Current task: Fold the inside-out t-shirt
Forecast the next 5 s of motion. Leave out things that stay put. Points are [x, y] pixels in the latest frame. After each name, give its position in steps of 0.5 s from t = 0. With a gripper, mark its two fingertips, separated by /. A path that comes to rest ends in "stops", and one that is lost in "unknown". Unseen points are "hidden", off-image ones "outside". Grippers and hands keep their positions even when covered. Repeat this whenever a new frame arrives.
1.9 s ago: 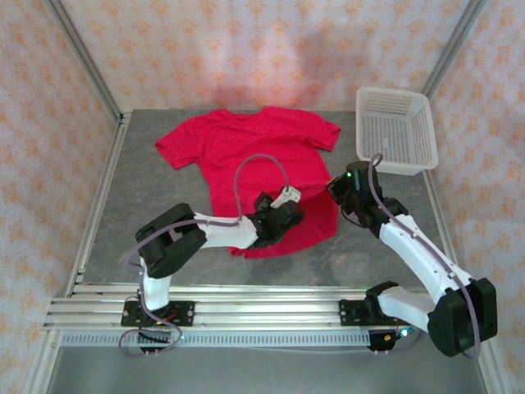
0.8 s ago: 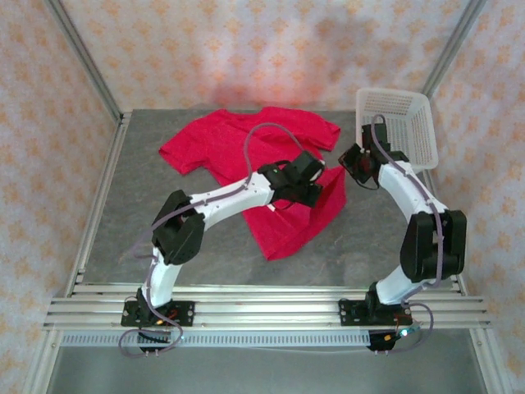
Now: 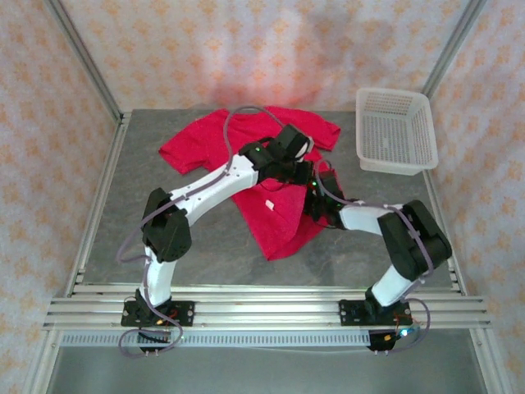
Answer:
red t-shirt: [261, 168] [258, 161] [251, 157] [255, 164] [269, 155] [289, 170] [290, 187] [286, 186] [282, 186] [280, 184] [278, 181]
robot's left gripper: [308, 177]/[308, 177] [308, 157]/[308, 156] [316, 149]/[317, 149] [279, 132]/[280, 132] [226, 146]/[226, 146] [207, 177]/[207, 177] [243, 160]/[261, 157] [283, 158]/[302, 160] [300, 143]/[301, 143] [292, 143]/[293, 143] [287, 133]/[287, 133]
robot's right gripper: [296, 201]/[296, 201] [269, 142]/[279, 154] [252, 145]/[264, 159] [263, 169]/[263, 169] [281, 131]/[281, 131] [313, 118]/[313, 118] [308, 135]/[308, 135] [308, 130]/[308, 130] [304, 137]/[304, 137] [308, 153]/[316, 165] [312, 164]/[312, 164]

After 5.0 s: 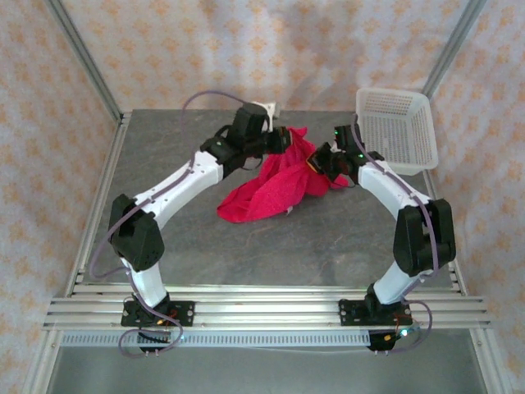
red t-shirt: [278, 181] [273, 178] [263, 178] [258, 185] [265, 191] [264, 188] [259, 185] [254, 182] [251, 189] [249, 192] [251, 194]
robot's left gripper: [288, 136]/[289, 136] [260, 120]/[261, 120] [262, 103]/[263, 102] [302, 149]/[303, 149] [254, 161]/[271, 160] [267, 181]/[278, 180] [275, 154]/[276, 154] [234, 141]/[235, 141] [238, 164]/[239, 164] [222, 157]/[222, 157] [221, 171]/[221, 171]
robot's right gripper: [310, 162]/[310, 162] [331, 189]/[331, 189] [306, 162]/[318, 172] [340, 169]/[352, 183] [316, 183]/[329, 192] [313, 179]/[327, 188] [301, 181]/[302, 182] [327, 215]/[327, 215] [278, 175]/[287, 182] [259, 185]/[272, 192] [255, 188]/[273, 195]

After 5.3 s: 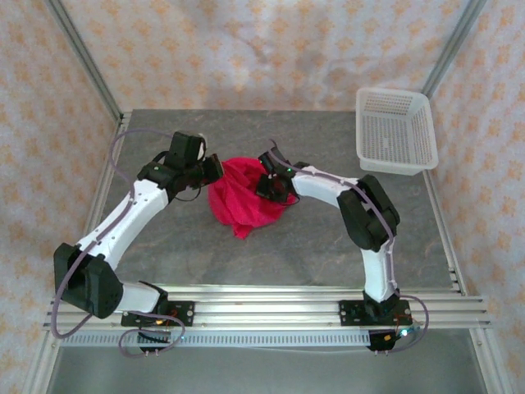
red t-shirt: [249, 194] [269, 183] [274, 195] [276, 210] [276, 210] [276, 210] [280, 186] [276, 184] [271, 189] [279, 180] [278, 191]
robot's left gripper: [219, 170]/[220, 170] [208, 164]/[209, 163] [221, 189]/[232, 186] [256, 177]/[273, 177] [259, 176]/[275, 178] [264, 187]/[264, 187] [253, 115]/[254, 115] [249, 128]/[249, 128] [247, 137]/[248, 137] [220, 145]/[220, 145] [232, 153]/[233, 152]
robot's right gripper: [263, 194]/[263, 194] [303, 143]/[303, 143] [311, 209]/[311, 209] [307, 203]/[307, 203] [308, 201]/[308, 201] [308, 201]/[308, 201] [314, 189]/[314, 189] [316, 172]/[326, 177] [277, 183]/[281, 184] [325, 124]/[325, 124] [311, 162]/[321, 169]

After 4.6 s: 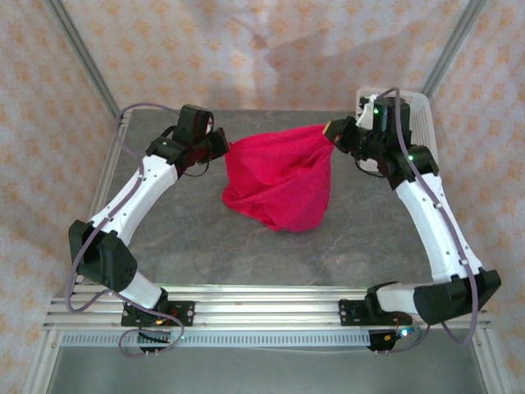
red t-shirt: [281, 177] [277, 195] [277, 197] [281, 204] [285, 211] [284, 211] [281, 202] [280, 205] [280, 206] [281, 199] [280, 203]
robot's left gripper: [223, 144]/[223, 144] [232, 154]/[232, 153] [221, 166]/[221, 166] [225, 179]/[243, 179] [267, 196]/[285, 202] [282, 197]/[283, 197] [267, 151]/[268, 151] [272, 171]/[273, 171] [272, 168]/[273, 168] [266, 154]/[267, 154] [271, 158]/[271, 158]
robot's right gripper: [325, 131]/[325, 131] [308, 164]/[318, 170] [299, 200]/[302, 200] [306, 212]/[306, 212] [307, 201]/[307, 201] [309, 200]/[309, 200] [317, 201]/[317, 201] [311, 192]/[315, 194] [284, 189]/[293, 194] [290, 169]/[290, 169] [291, 159]/[292, 159]

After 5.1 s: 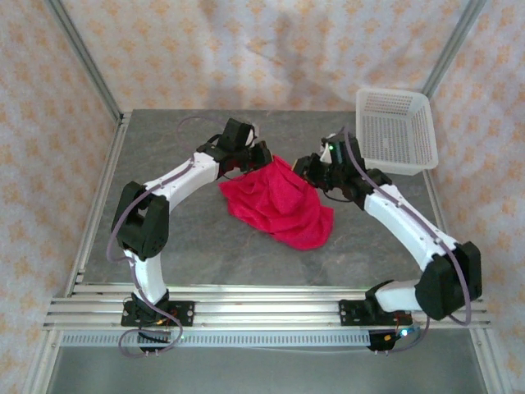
red t-shirt: [280, 204] [280, 206] [280, 207] [281, 207] [280, 204] [281, 206] [281, 206] [278, 200] [288, 198] [295, 196] [279, 180]
robot's left gripper: [270, 159]/[270, 159] [271, 176]/[290, 176] [291, 195]/[299, 196] [289, 183]/[289, 183] [270, 157]/[270, 157] [267, 189]/[268, 189] [267, 185]/[267, 185] [266, 155]/[267, 155] [229, 196]/[242, 192] [252, 224]/[268, 223] [215, 168]/[215, 167]
robot's right gripper: [294, 168]/[297, 170] [327, 190]/[333, 194] [327, 186]/[337, 196] [301, 187]/[307, 195] [305, 193]/[305, 193] [294, 179]/[294, 180] [277, 179]/[283, 184] [285, 145]/[285, 145] [331, 149]/[331, 149] [348, 145]/[348, 145] [375, 154]/[375, 154]

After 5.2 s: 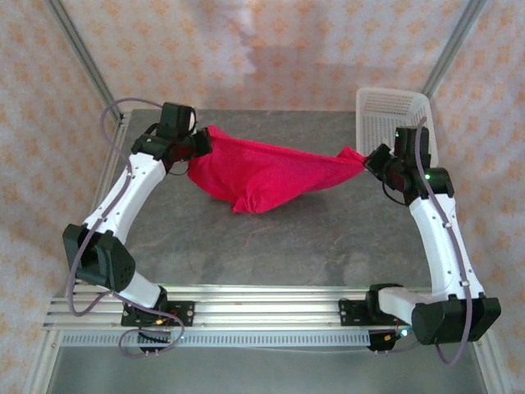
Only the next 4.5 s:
red t-shirt: [267, 170] [264, 186] [262, 195] stops
robot's left gripper: [206, 144]/[206, 144] [204, 186]/[204, 186] [224, 179]/[239, 180] [304, 221]/[315, 224] [311, 222]/[320, 223] [316, 226]/[316, 226] [316, 195]/[316, 195] [282, 173]/[283, 173] [202, 195]/[213, 190] [185, 214]/[193, 209]
robot's right gripper: [373, 161]/[373, 161] [334, 200]/[334, 200] [344, 209]/[353, 215] [352, 208]/[359, 215] [350, 207]/[357, 214] [347, 206]/[353, 213] [328, 212]/[328, 212] [332, 203]/[335, 207] [324, 197]/[335, 204] [318, 208]/[329, 214]

